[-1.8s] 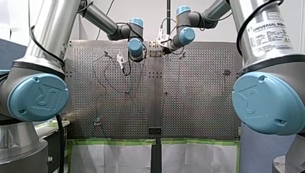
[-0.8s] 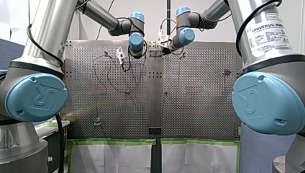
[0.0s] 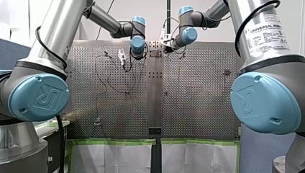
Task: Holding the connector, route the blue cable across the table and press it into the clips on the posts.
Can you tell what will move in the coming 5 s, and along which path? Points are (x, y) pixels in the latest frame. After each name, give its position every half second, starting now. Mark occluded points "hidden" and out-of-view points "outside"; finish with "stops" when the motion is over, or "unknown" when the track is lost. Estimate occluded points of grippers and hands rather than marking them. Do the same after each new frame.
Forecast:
robot's left gripper: (134, 58) (132, 60) (132, 62) (132, 61) (131, 59) (130, 60) (134, 59) (141, 50) (150, 48) (153, 52) (153, 56)
robot's right gripper: (165, 50) (168, 53) (172, 54) (171, 54) (170, 54) (170, 54) (170, 52) (172, 53) stops

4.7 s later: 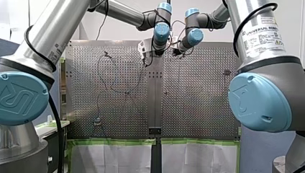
robot's left gripper: (154, 54) (151, 55) (151, 55) (151, 58) (153, 58) (150, 60) (148, 59) (148, 56) (148, 60) (149, 70) (149, 81)
robot's right gripper: (174, 52) (175, 54) (176, 54) (176, 54) (176, 54) (176, 54) (175, 56) (174, 59) (178, 58) (179, 68) (182, 77)

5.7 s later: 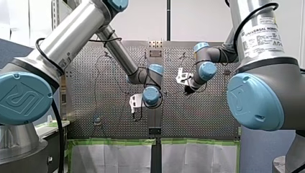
robot's left gripper: (148, 103) (152, 104) (153, 99) (155, 96) (155, 96) (154, 94) (154, 93) (151, 95) (151, 93) (159, 90) (164, 91)
robot's right gripper: (186, 91) (188, 91) (190, 92) (192, 90) (194, 93) (196, 90) stops

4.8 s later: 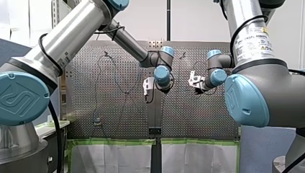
robot's left gripper: (161, 89) (167, 95) (171, 97) (173, 94) (174, 94) (174, 93) (172, 90) (172, 95) (173, 94) stops

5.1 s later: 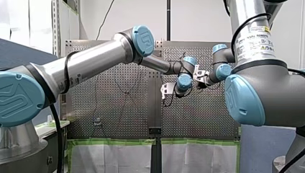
blue cable with connector: (128, 81) (128, 81) (129, 80) (130, 79) (131, 78) (132, 78) stops
robot's left gripper: (174, 95) (171, 91) (171, 83) (170, 73) (171, 67) (172, 63) (175, 59) (174, 61) (173, 60) (171, 61) (171, 60)
robot's right gripper: (198, 85) (198, 84) (198, 77) (198, 68) (200, 58) (200, 55) (199, 50) (199, 51) (200, 50) (199, 48) (198, 47)

